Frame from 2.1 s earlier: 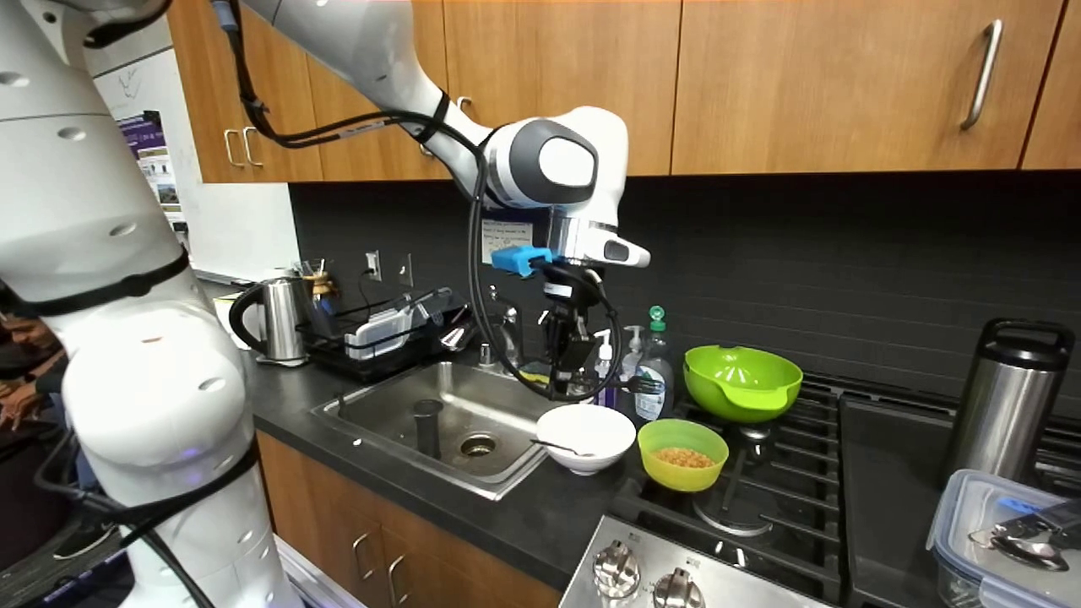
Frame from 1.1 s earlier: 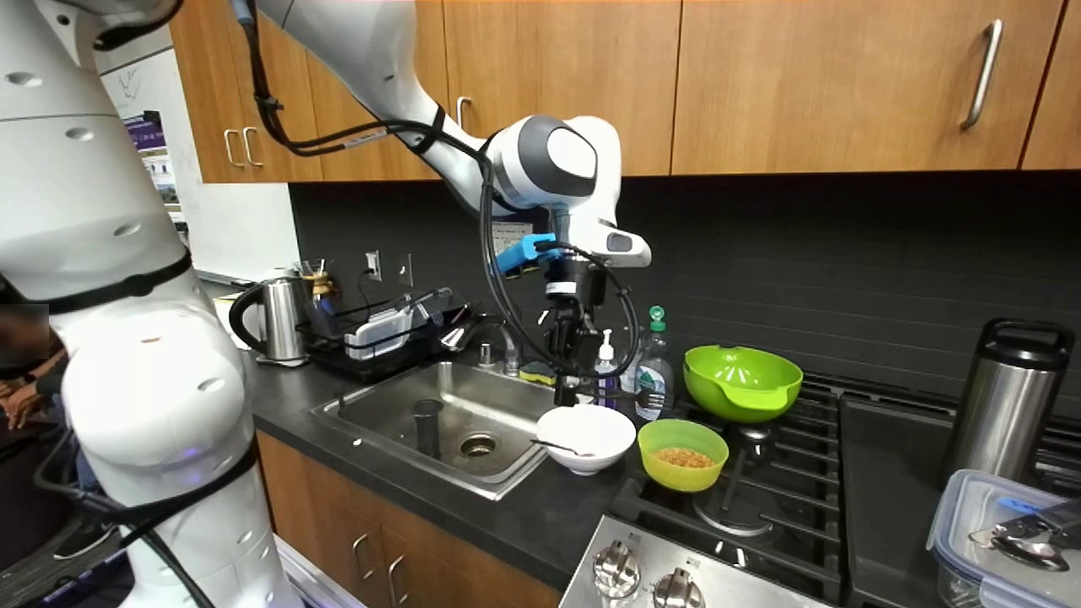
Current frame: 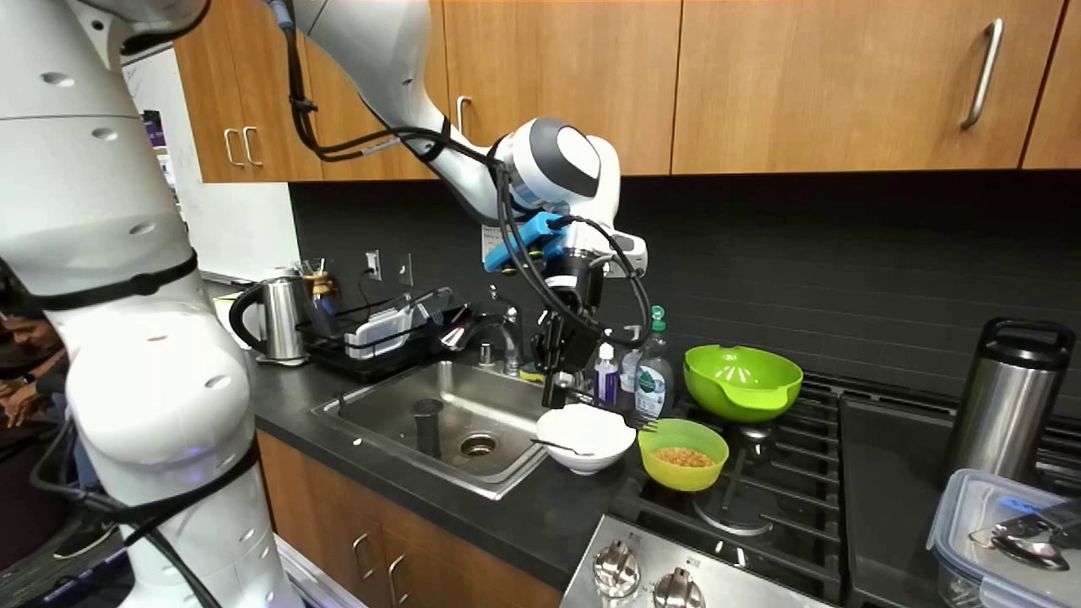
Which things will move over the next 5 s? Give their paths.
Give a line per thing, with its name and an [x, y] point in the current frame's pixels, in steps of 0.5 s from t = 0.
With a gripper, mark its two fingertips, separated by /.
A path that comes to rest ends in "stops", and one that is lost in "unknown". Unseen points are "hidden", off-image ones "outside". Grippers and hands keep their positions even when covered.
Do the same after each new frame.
black plastic fork: [606, 405] [609, 404] [611, 403] [614, 402] [617, 401] [620, 400] [626, 402] [632, 404] stops
gripper: [555, 408]/[553, 408] [560, 404]/[558, 404] [566, 400]/[564, 400] [581, 399]/[578, 400] [593, 393]/[590, 393] [601, 395]/[598, 396] [610, 394]/[607, 395] [616, 396]/[613, 397] [618, 401]/[615, 401] [620, 397]/[617, 398] [616, 389]/[613, 390]

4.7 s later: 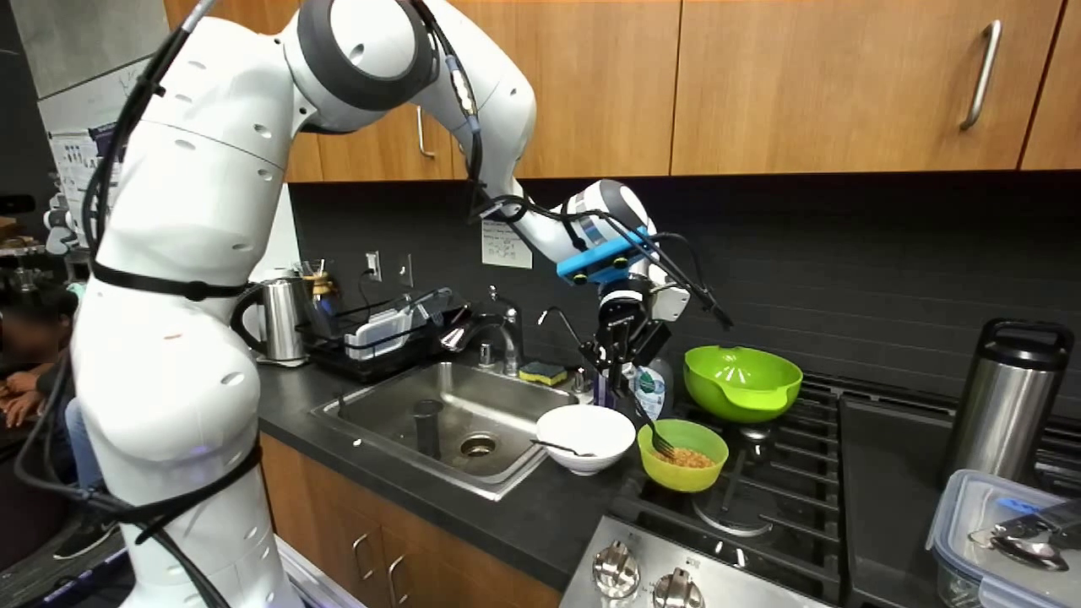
black plastic fork: [638, 410] [637, 410] [634, 410] [638, 411] [650, 413] [665, 415] [654, 414] [643, 413] [633, 412] [630, 414] [638, 416]

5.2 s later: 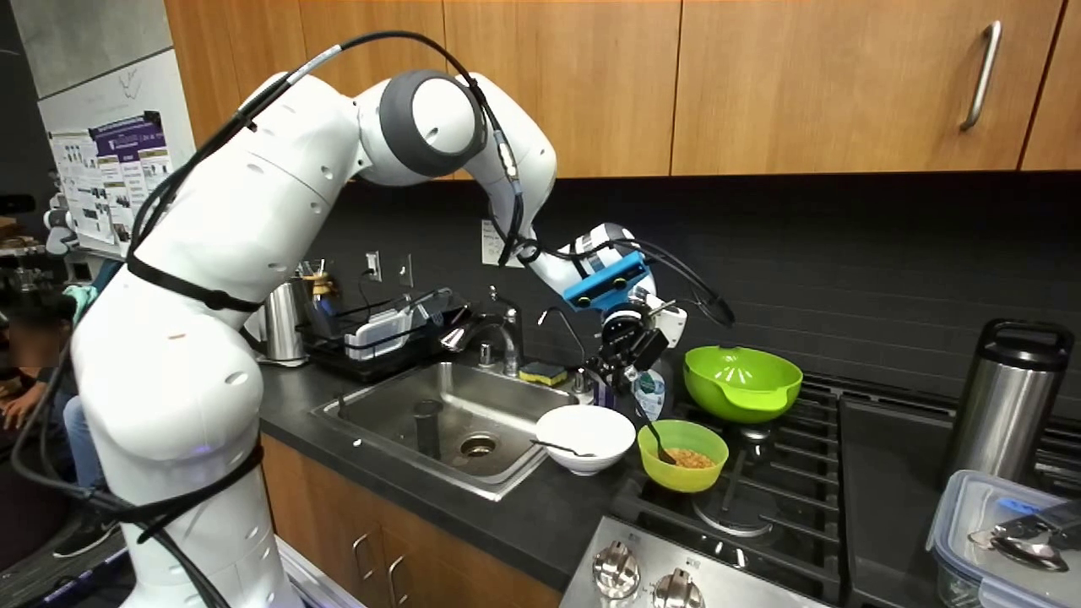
black plastic fork: [642, 417] [671, 424] [679, 429] [669, 429] [667, 429] [668, 430] [665, 436] [661, 444] [664, 443] [668, 438] [672, 432]
gripper: [622, 390]/[619, 391] [650, 400]/[647, 401] [661, 407]/[658, 409] [645, 404]/[642, 406] [636, 400]/[633, 401] [641, 407]/[639, 409] [644, 425]/[642, 427] [645, 433]/[643, 436] [648, 437]/[646, 440] [654, 432]/[652, 435] [652, 427]/[650, 430]

